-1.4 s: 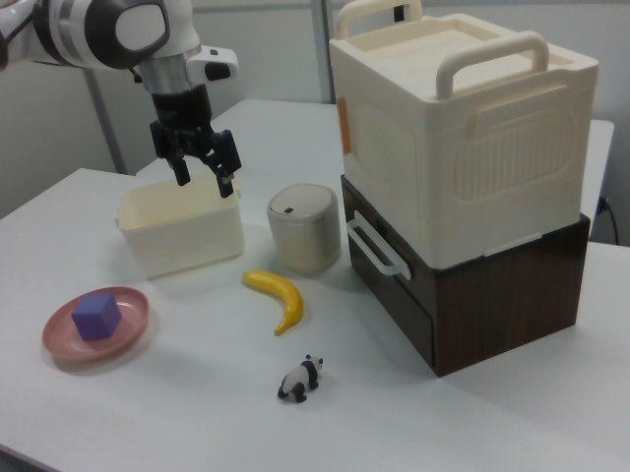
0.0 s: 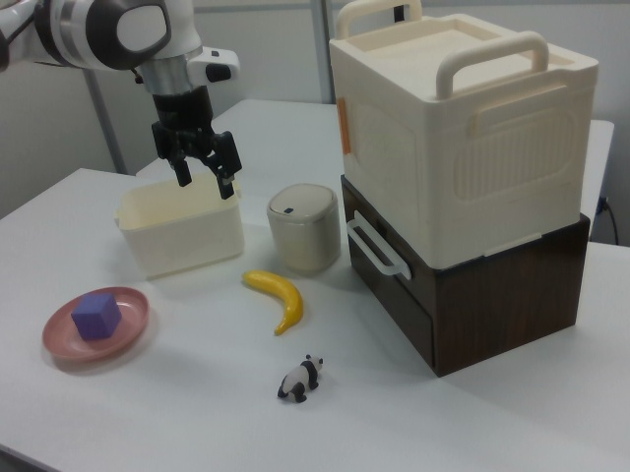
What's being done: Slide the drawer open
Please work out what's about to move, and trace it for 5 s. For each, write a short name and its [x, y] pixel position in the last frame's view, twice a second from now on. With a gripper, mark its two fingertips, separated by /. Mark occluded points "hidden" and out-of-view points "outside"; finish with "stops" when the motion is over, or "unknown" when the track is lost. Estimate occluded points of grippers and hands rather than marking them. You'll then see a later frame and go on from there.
wooden drawer with white handle: [445, 233] [445, 233] [445, 233] [445, 233] [445, 233] [444, 233] [437, 236] [430, 238] [415, 242] [399, 246] [384, 251]
gripper: [227, 196]/[188, 185] [251, 205]/[206, 196] [316, 226]/[262, 228] [365, 234]/[314, 246] [376, 251]/[329, 263] [376, 254]/[331, 265] [380, 258]/[335, 269] [355, 250]/[314, 255] [339, 255]/[299, 259] [315, 262]/[275, 266] [304, 254]/[265, 253]

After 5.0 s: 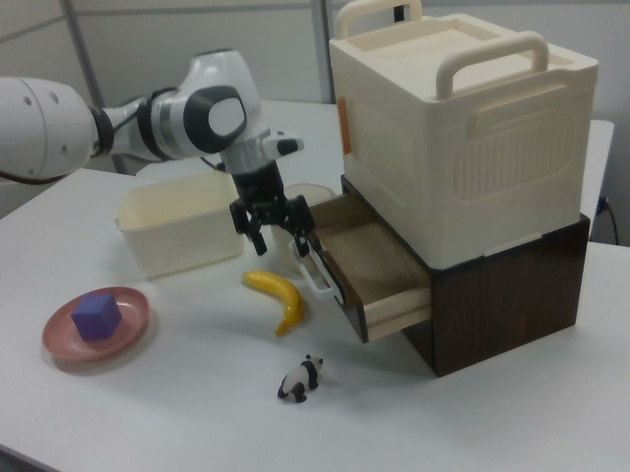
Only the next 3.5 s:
gripper: [304, 255]/[265, 254] [286, 218]/[247, 210] [223, 201]/[186, 194] [219, 202]/[181, 196] [219, 226]/[179, 220] [227, 242]/[184, 239] [232, 245]/[189, 242] [248, 217]/[208, 210]

